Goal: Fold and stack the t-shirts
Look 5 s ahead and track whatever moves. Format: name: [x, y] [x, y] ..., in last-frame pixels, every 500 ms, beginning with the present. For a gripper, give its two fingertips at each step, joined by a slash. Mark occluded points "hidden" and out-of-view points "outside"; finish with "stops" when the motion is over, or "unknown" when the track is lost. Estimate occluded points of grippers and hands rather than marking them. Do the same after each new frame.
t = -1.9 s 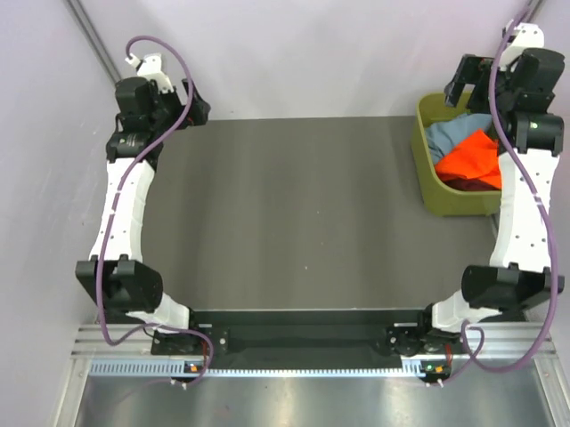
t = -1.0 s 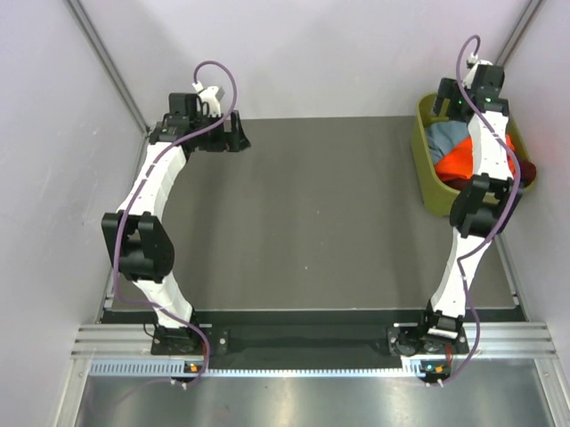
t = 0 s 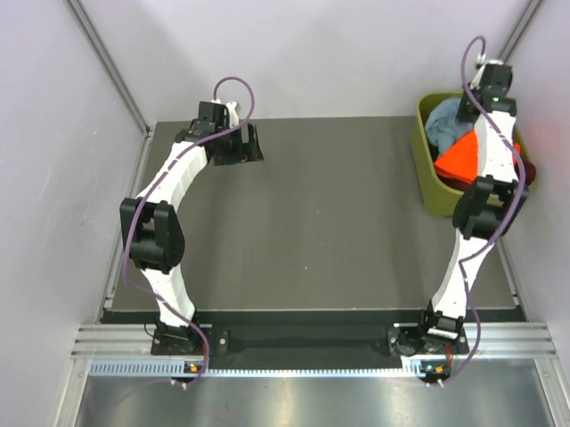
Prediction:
blue t-shirt: [454, 125] [398, 65] [339, 146] [283, 224] [283, 224] [289, 214] [314, 132] [302, 170] [295, 195] stops
robot's left gripper: [238, 162]/[263, 159] [233, 181]/[251, 171] [211, 161]/[232, 156] [217, 192]/[237, 188] [212, 190]/[233, 187] [212, 190]/[235, 184] [214, 181]/[234, 171] [215, 179]/[235, 169] [264, 191]/[282, 195] [266, 201]/[277, 205] [279, 227]/[295, 238]
robot's right gripper: [461, 116]/[463, 116] [400, 60]/[402, 59] [360, 132]/[388, 124] [308, 197]/[323, 191] [299, 203]/[310, 199] [309, 189]/[309, 189] [299, 97]/[299, 97] [283, 168]/[289, 157] [322, 157]/[332, 150] [319, 173]/[329, 167] [312, 172]/[325, 167]

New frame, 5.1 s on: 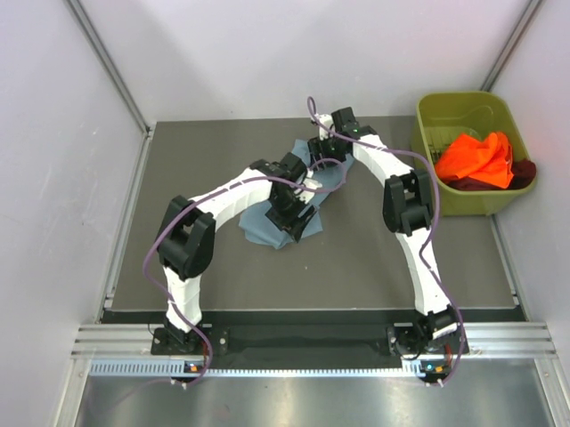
robot's left gripper: [283, 230]/[297, 241] [274, 237]/[280, 242] [260, 203]/[270, 211] [275, 232]/[286, 243] [292, 227]/[302, 238] [304, 222]/[310, 229] [308, 221]/[316, 229] [304, 225]/[312, 233] [297, 222]/[305, 230] [287, 214]/[295, 222] [281, 218]/[286, 223]
robot's right gripper: [311, 171]/[324, 166] [311, 170]/[325, 166] [324, 165]/[338, 162] [329, 162]/[344, 158] [333, 162]/[347, 159] [338, 160]/[352, 158] [338, 160]/[353, 158] [339, 160]/[354, 157] [346, 159]/[351, 158] [346, 159]/[347, 159] [343, 160]/[343, 160]

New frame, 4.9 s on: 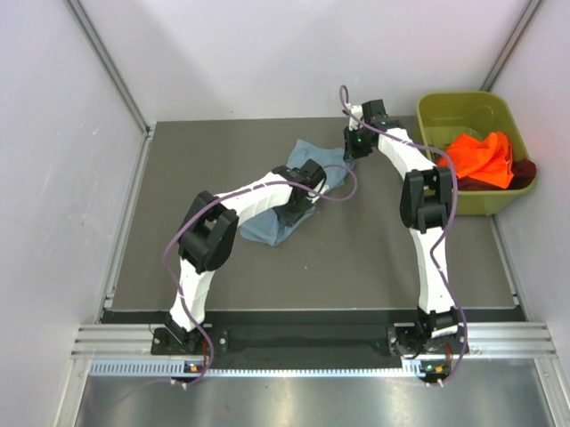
blue t-shirt: [293, 192] [293, 195] [293, 195] [292, 196] [291, 196] [298, 185] [322, 151] [316, 164] [319, 168] stops
robot's left gripper: [280, 218]/[287, 224] [282, 214]/[282, 214] [275, 204]/[285, 214] [283, 212]/[288, 216] [284, 214]/[284, 214] [280, 200]/[280, 200] [234, 156]/[239, 159] [291, 195]/[297, 203] [309, 215]/[318, 225] [315, 213]/[327, 225] [321, 214]/[321, 215]
robot's right gripper: [344, 160]/[345, 159] [343, 156]/[343, 156] [342, 145]/[348, 143] [337, 158]/[348, 155] [338, 163]/[338, 163] [336, 122]/[336, 122] [324, 61]/[324, 61] [311, 79]/[311, 79] [329, 90]/[329, 90] [335, 88]/[335, 88] [335, 88]/[335, 88]

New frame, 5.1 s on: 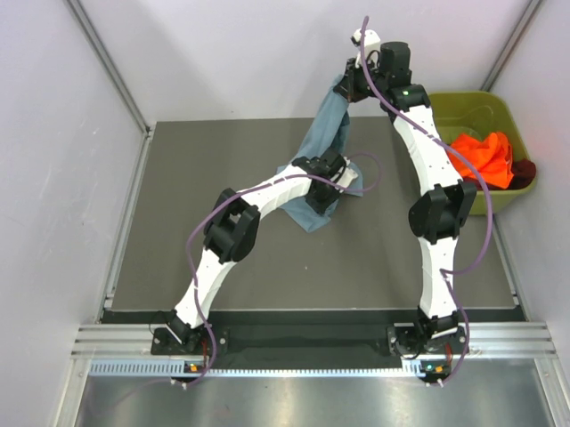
blue t-shirt: [321, 166] [313, 160] [309, 146] [316, 161] [325, 218] [320, 216] stops
robot's left gripper: [320, 214]/[320, 214] [263, 162]/[263, 162] [224, 127]/[224, 127] [185, 93]/[185, 93] [232, 183]/[232, 183] [213, 178]/[224, 183] [231, 149]/[245, 154] [251, 199]/[264, 200] [242, 202]/[255, 204] [235, 200]/[248, 202] [234, 195]/[247, 197]
robot's right gripper: [335, 88]/[335, 88] [338, 89]/[338, 89] [359, 65]/[359, 65] [396, 57]/[396, 57] [343, 134]/[343, 134] [356, 136]/[356, 136] [352, 134]/[352, 134] stops

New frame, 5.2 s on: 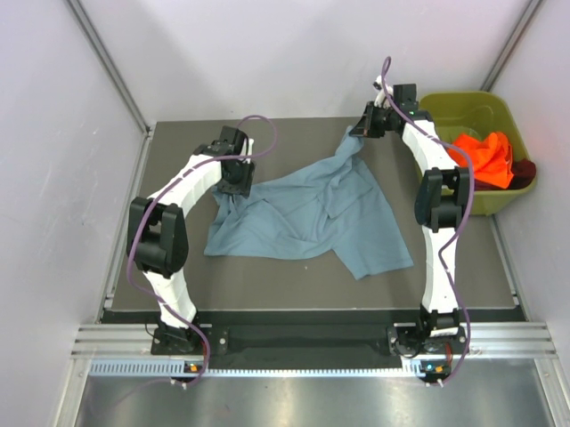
blue t-shirt: [319, 216] [319, 216] [319, 216] [318, 216] [313, 216] [313, 216] [313, 216] [313, 216] [305, 202] [296, 183] [307, 199]
robot's left gripper: [234, 195]/[247, 197] [234, 201]/[246, 203] [236, 205]/[240, 206] [228, 191]/[228, 191] [207, 160]/[207, 160] [208, 156]/[208, 156] [208, 156]/[208, 156] [210, 158]/[210, 158] [200, 148]/[200, 148] [166, 106]/[166, 106] [95, 121]/[95, 121]
robot's right gripper: [349, 135]/[349, 135] [349, 135]/[349, 135] [349, 135]/[349, 135] [353, 133]/[353, 133] [357, 165]/[370, 162] [356, 180]/[362, 180] [362, 183]/[369, 183] [367, 186]/[371, 186] [372, 167]/[372, 167] [430, 66]/[430, 66] [468, 100]/[468, 100]

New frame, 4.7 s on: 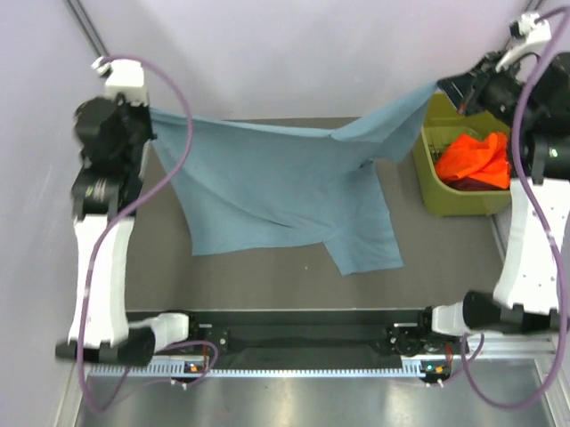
blue t-shirt: [294, 180] [318, 215] [325, 232] [307, 226] [294, 204] [291, 204] [290, 211] [289, 221] stops
robot's left gripper: [139, 104]/[139, 104] [71, 126]/[71, 126] [103, 110]/[103, 110] [189, 152]/[189, 152] [190, 110]/[190, 110] [189, 113]/[189, 113] [183, 132]/[183, 132] [188, 161]/[188, 161] [188, 174]/[188, 174] [183, 189]/[183, 189] [182, 198]/[182, 198]
robot's right gripper: [441, 79]/[441, 79] [532, 116]/[532, 116] [544, 74]/[544, 74] [417, 92]/[417, 92] [384, 87]/[384, 87] [386, 97]/[386, 97] [373, 119]/[373, 119] [372, 155]/[372, 155] [374, 170]/[374, 170] [374, 179]/[374, 179] [374, 185]/[374, 185]

